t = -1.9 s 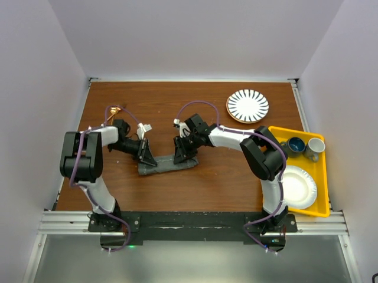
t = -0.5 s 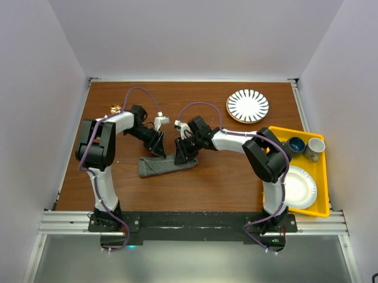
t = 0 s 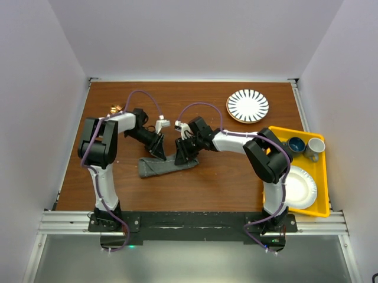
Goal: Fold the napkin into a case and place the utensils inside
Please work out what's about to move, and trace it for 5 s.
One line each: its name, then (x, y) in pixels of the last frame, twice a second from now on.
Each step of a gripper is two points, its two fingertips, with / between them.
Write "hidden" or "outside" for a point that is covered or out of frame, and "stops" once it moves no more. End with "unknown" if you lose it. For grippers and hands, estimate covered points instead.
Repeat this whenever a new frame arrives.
grey cloth napkin: (168, 165) (167, 170) (167, 169) (168, 163) (169, 160) (169, 162) (169, 162) (170, 161) (171, 161) (172, 159) (175, 144)
robot's left gripper: (165, 158)/(166, 159) (162, 163)/(163, 163) (161, 162)/(161, 162) (161, 157)/(161, 157) (164, 158)/(164, 158) (163, 159)/(163, 159) (163, 159)/(163, 159) (164, 158)/(164, 158) (164, 158)/(164, 158) (164, 154)/(164, 159) (145, 127)/(149, 136)
robot's right gripper: (176, 164)/(180, 162) (176, 164)/(180, 162) (177, 165)/(183, 161) (183, 140)/(193, 133) (174, 148)/(179, 138) (172, 155)/(175, 146) (177, 162)/(179, 151) (175, 161)/(176, 150) (174, 160)/(174, 155) (173, 155)/(173, 155) (179, 142)/(179, 141)

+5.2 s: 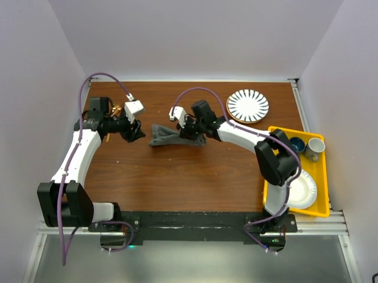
grey cloth napkin: (177, 136) (178, 150) (175, 164) (176, 165) (176, 166) (176, 166) (176, 160) (176, 160) (176, 165) (174, 161) (174, 159)
robot's left gripper: (140, 126)/(145, 134) (137, 131)/(142, 136) (138, 137)/(143, 139) (154, 151)/(155, 153) (151, 168)/(151, 169) (150, 168)/(151, 169) (151, 160)/(152, 161) (153, 151)/(154, 153) (155, 159)/(156, 161) (161, 146)/(163, 148) (157, 130)/(160, 134)
robot's right gripper: (181, 136)/(181, 136) (183, 150)/(183, 150) (181, 165)/(181, 165) (181, 168)/(180, 168) (181, 173)/(177, 164) (174, 178)/(170, 162) (190, 155)/(191, 148) (194, 164)/(194, 160) (194, 174)/(193, 170) (185, 183)/(183, 177) (187, 165)/(188, 154)

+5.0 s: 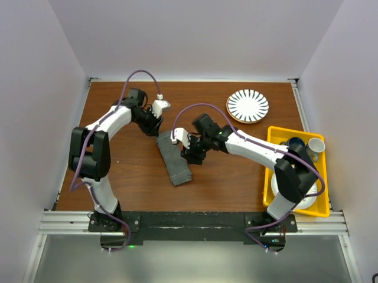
copper fork: hidden (111, 117) hidden (111, 117) (111, 117) (111, 117) (109, 116) (110, 115) (110, 103) (135, 83) (153, 69)
robot's left gripper: (155, 131)/(159, 135) (156, 142)/(159, 145) (142, 118)/(152, 125) (102, 87)/(114, 95) (105, 109)/(108, 113) (108, 116)/(111, 120) (110, 115)/(111, 116) (111, 116)/(111, 116) (111, 101)/(111, 101) (137, 85)/(137, 85) (154, 73)/(154, 73)
robot's right gripper: (188, 164)/(189, 154) (190, 177)/(191, 168) (184, 183)/(184, 169) (181, 141)/(191, 123) (188, 143)/(198, 126) (188, 142)/(197, 126) (188, 142)/(198, 126) (188, 140)/(198, 124) (185, 123)/(198, 109) (168, 92)/(180, 86) (153, 91)/(159, 86)

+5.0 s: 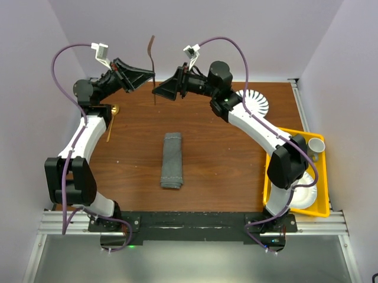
copper fork: (153, 69) (158, 70) (170, 75) (176, 79) (176, 83) (170, 100) (172, 104) (175, 108) (174, 109) (174, 112) (175, 113)
robot's left gripper: (154, 73)/(154, 73) (159, 74)/(159, 74) (148, 62)/(155, 68) (159, 65)/(169, 72) (170, 66)/(170, 66) (165, 77)/(165, 77) (169, 83)/(169, 83) (161, 75)/(165, 80) (158, 88)/(167, 91) (172, 101)/(174, 101) (174, 102)/(177, 103)
robot's right gripper: (153, 91)/(159, 86) (151, 93)/(153, 90) (164, 92)/(164, 92) (180, 103)/(181, 103) (182, 105)/(182, 105) (177, 115)/(187, 105) (168, 118)/(173, 111) (170, 116)/(170, 116) (172, 117)/(172, 117) (172, 122)/(172, 122) (172, 123)/(173, 123)

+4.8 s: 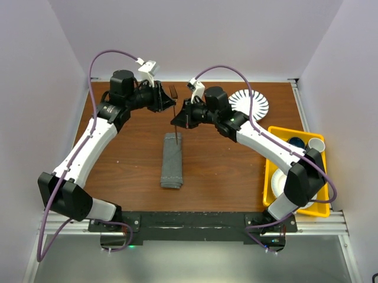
copper fork: (175, 113) (176, 114) (176, 114) (176, 116) (173, 118) (172, 122) (173, 130) (173, 134) (174, 138) (174, 142) (174, 144)
robot's left gripper: (173, 101)/(176, 102) (175, 103)/(177, 104) (175, 106)/(178, 106) (177, 106)/(177, 106) (174, 110)/(174, 110) (173, 115)/(173, 115) (174, 123)/(174, 123) (174, 128)/(174, 128) (174, 136)/(174, 136) (174, 138)/(174, 138) (173, 140)/(173, 140)
robot's right gripper: (172, 122)/(172, 122) (173, 123)/(173, 123) (174, 123)/(174, 123) (173, 129)/(184, 123) (195, 168)/(196, 160) (198, 171)/(198, 165) (199, 170)/(199, 165) (200, 171)/(199, 165) (200, 171)/(199, 165) (195, 173)/(195, 168) (170, 201)/(169, 197)

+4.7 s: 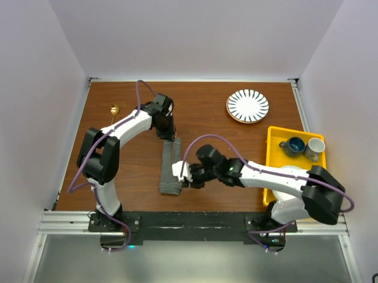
grey cloth napkin: (171, 166) (172, 163) (172, 160) (172, 157) stops
copper fork: (174, 143) (174, 145) (175, 148) (175, 151) (175, 152) stops
gold spoon: (112, 122) (112, 122) (112, 122) (112, 122) (112, 122) (112, 122) (112, 122) (112, 122) (112, 122) (111, 122) (129, 120)
robot's left gripper: (173, 140)/(173, 140) (173, 142)/(173, 142) (173, 143)/(173, 143) (175, 146)/(175, 146) (175, 147)/(175, 147) (172, 148)/(177, 148) (129, 92)/(136, 92) (108, 115)/(113, 115) (111, 120)/(115, 120) (112, 120)/(112, 120) (119, 117)/(119, 117)
robot's right gripper: (181, 187)/(180, 182) (169, 198)/(169, 195) (169, 190)/(169, 187) (170, 185)/(170, 182) stops

